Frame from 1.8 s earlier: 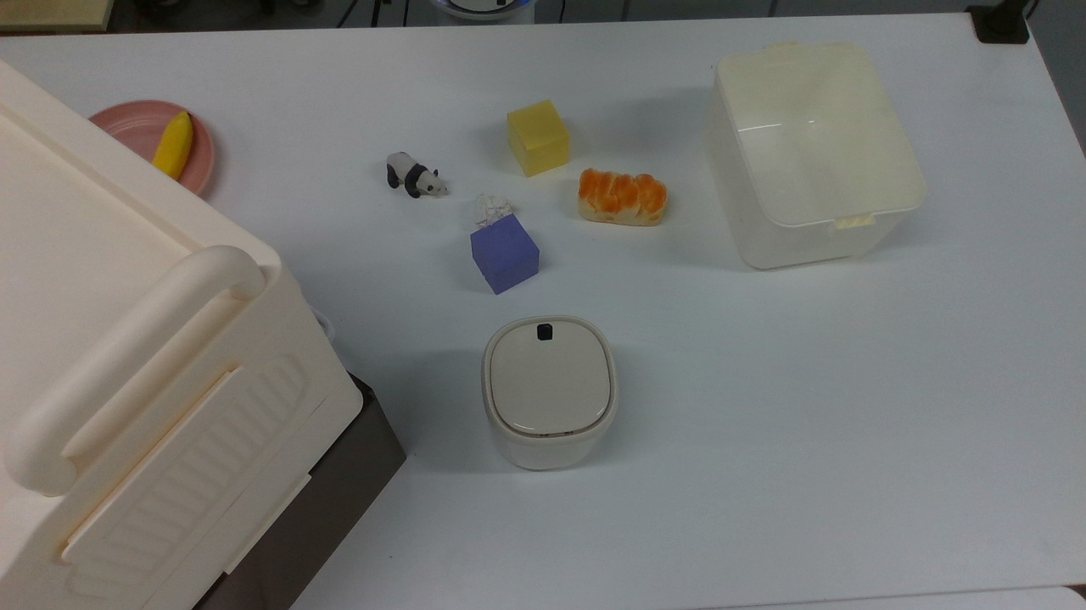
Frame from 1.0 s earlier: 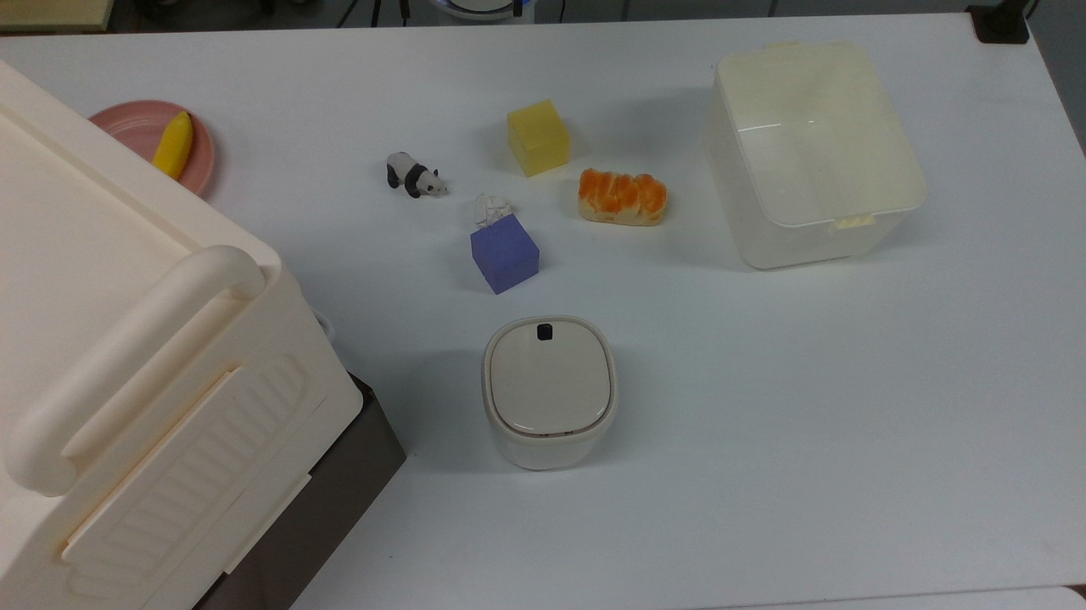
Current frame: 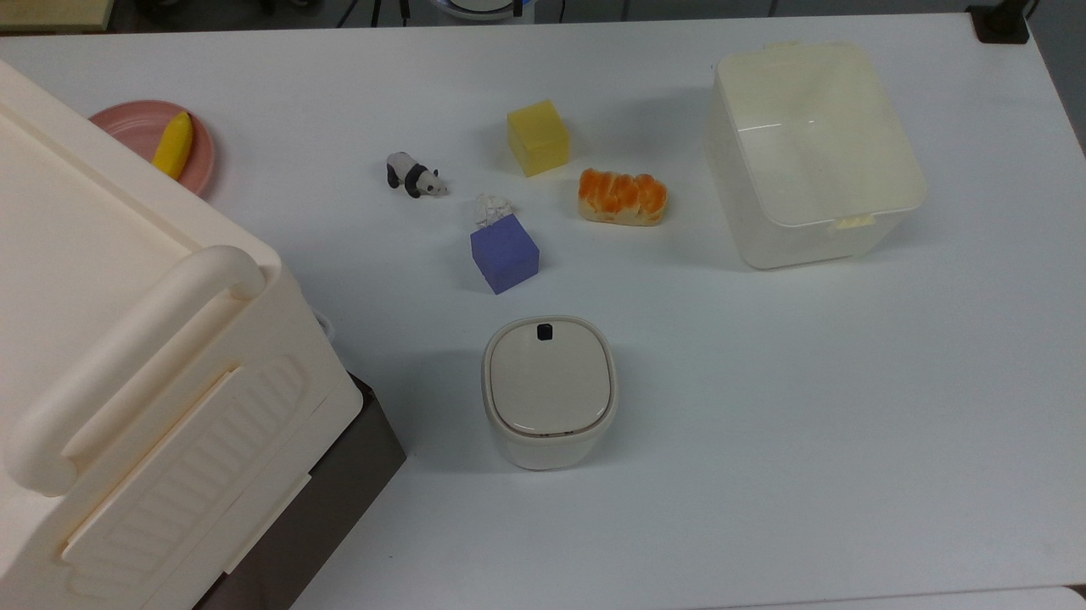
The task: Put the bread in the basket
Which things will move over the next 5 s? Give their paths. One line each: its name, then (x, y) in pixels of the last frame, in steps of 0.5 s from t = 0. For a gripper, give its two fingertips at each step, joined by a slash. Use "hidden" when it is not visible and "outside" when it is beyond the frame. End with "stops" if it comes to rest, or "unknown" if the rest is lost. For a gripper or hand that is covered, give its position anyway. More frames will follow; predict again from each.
gripper: (409, 11)/(510, 10) (409, 10)/(510, 9) (409, 9)/(511, 8) (411, 9)/(513, 8) (425, 30)/(525, 27) (479, 101)/(569, 92) (517, 131)/(585, 99) (535, 149)/(563, 90) (561, 150)/(582, 88) (592, 149)/(601, 83) (607, 167)/(608, 101)

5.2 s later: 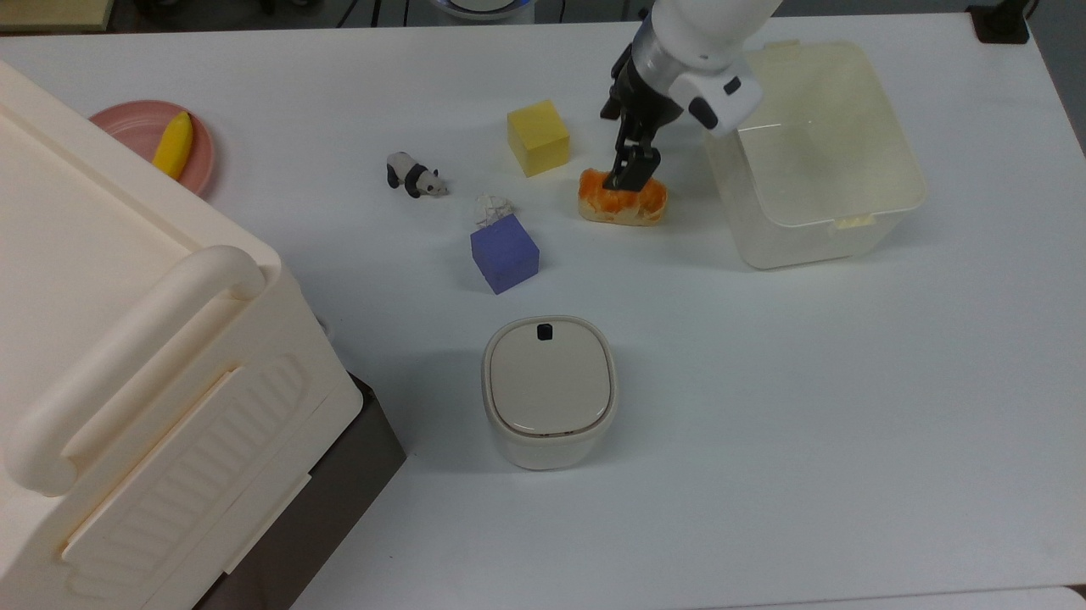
orange bread roll: (623, 198) (623, 198) (623, 198) (623, 198) (623, 198) (623, 202) (627, 184) (635, 124) (751, 77) (801, 71) (816, 78)
gripper: (611, 186)/(609, 122) (608, 207)/(601, 145) (609, 210)/(599, 147) (623, 206)/(618, 144) (622, 217)/(622, 157) (607, 226)/(607, 197) (605, 200)/(605, 189) (604, 139)/(606, 129) (727, 88)/(731, 80) (769, 83)/(775, 76) (789, 92)/(800, 81)

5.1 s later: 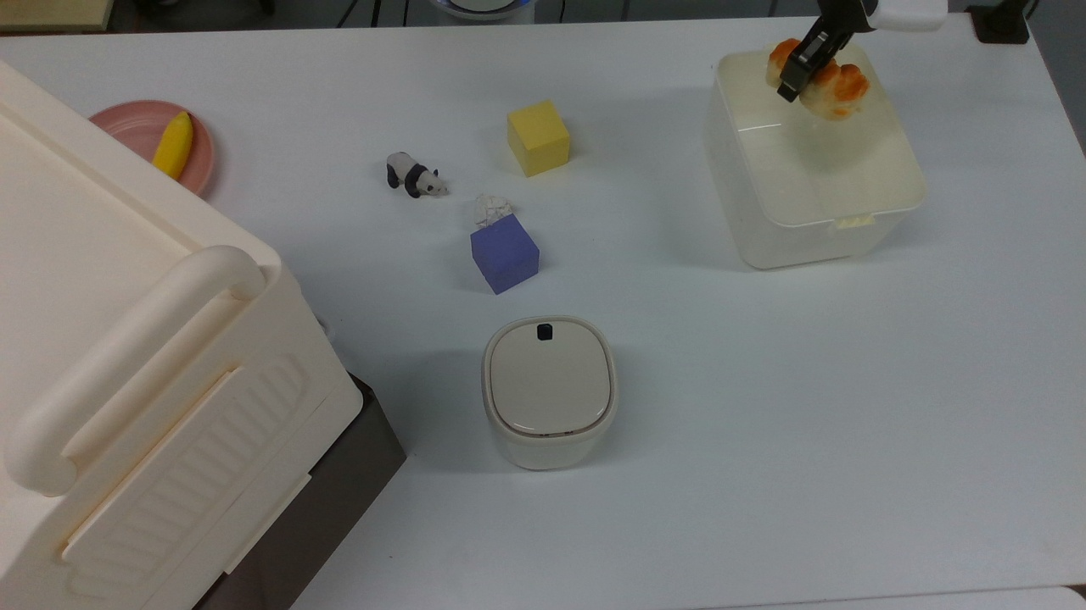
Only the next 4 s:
orange bread roll: (818, 80) (810, 143) stops
gripper: (785, 95)/(802, 78) (775, 104)/(817, 62) (755, 115)/(801, 74) (668, 123)/(732, 92) (513, 142)/(595, 128) (441, 140)/(531, 141) (434, 80)/(528, 93) (384, 9)/(485, 32) (385, 11)/(485, 33)

